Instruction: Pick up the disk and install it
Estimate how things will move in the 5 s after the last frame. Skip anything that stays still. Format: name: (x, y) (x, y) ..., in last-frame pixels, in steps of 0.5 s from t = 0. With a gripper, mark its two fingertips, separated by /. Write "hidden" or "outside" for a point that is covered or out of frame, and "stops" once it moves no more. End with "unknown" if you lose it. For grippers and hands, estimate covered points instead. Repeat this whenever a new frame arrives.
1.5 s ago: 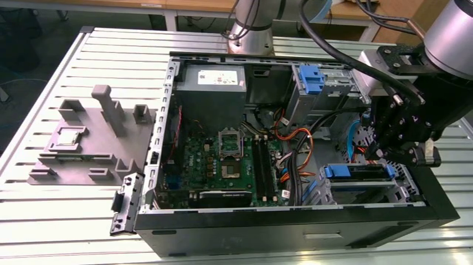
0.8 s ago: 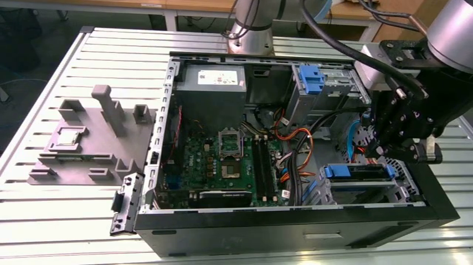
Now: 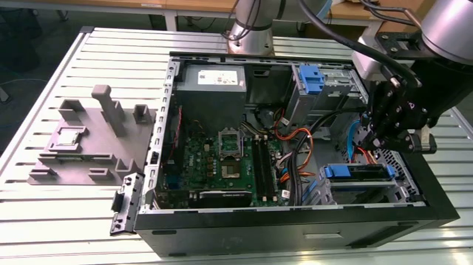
black robot gripper: (365, 149)/(364, 146) (365, 148)/(364, 145) (365, 147)/(364, 144) (366, 146)/(364, 143) (366, 144)/(364, 142) (368, 143)/(366, 140) (369, 140)/(367, 137) (368, 137)/(366, 134) (366, 135)/(365, 132) (365, 133)/(364, 130) (364, 132)/(363, 129)

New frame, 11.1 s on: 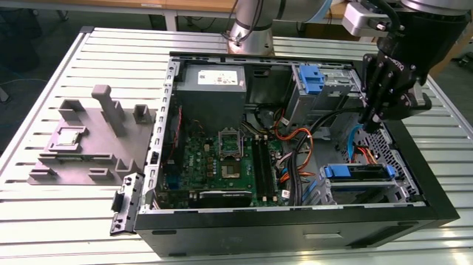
black robot gripper: (369, 132)/(367, 130) (370, 134)/(369, 131) (372, 136)/(370, 133) (372, 138)/(371, 135) (372, 141)/(370, 138) (371, 143)/(370, 140) (372, 145)/(370, 142) (370, 145)/(369, 142) (368, 146)/(367, 143) (366, 146)/(364, 143) (364, 147)/(362, 144)

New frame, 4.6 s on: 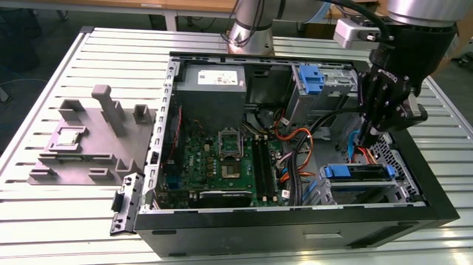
black robot gripper: (365, 146)/(364, 144) (363, 147)/(362, 144) (362, 148)/(360, 145) (361, 150)/(359, 147) (360, 153)/(359, 150) (360, 153)/(358, 150) stops

